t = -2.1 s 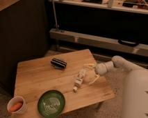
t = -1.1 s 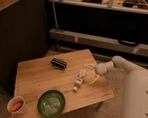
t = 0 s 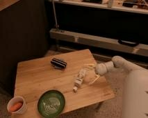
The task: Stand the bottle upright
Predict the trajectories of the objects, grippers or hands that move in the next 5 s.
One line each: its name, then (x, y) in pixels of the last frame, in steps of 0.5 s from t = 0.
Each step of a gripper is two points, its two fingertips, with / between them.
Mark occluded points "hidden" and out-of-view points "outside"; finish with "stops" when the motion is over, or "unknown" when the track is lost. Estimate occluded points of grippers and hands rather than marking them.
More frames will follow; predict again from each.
robot's right gripper: (82, 68)/(88, 84) (82, 68)/(88, 84) (82, 68)/(88, 84) (85, 61)/(94, 77) (84, 59)/(95, 74) (80, 60)/(93, 73) (72, 68)/(89, 77) (69, 76)/(85, 83) (66, 87)/(82, 94) (63, 89)/(79, 96) (62, 87)/(77, 94)

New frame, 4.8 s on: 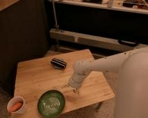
small white bottle: (80, 80) (80, 80) (80, 80) (80, 80) (80, 80) (80, 80) (80, 80) (79, 80) (78, 79) (79, 76) (77, 78)
robot's right gripper: (62, 87)/(78, 95) (64, 86)/(78, 93) (68, 84)/(81, 91) (66, 85)/(81, 91) (66, 86)/(80, 92) (67, 88)/(78, 92) (67, 88)/(77, 92) (70, 88)/(75, 90) (71, 86)/(76, 88) (73, 78)/(78, 81) (78, 73)/(81, 75)

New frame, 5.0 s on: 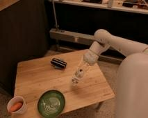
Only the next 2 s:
small white bottle: (77, 78) (78, 77) (80, 88) (80, 90) (80, 91)
robot's right gripper: (78, 73)/(81, 75) (79, 74)/(81, 75) (79, 84)/(81, 84) (77, 86)/(83, 88) (72, 85)/(90, 90)

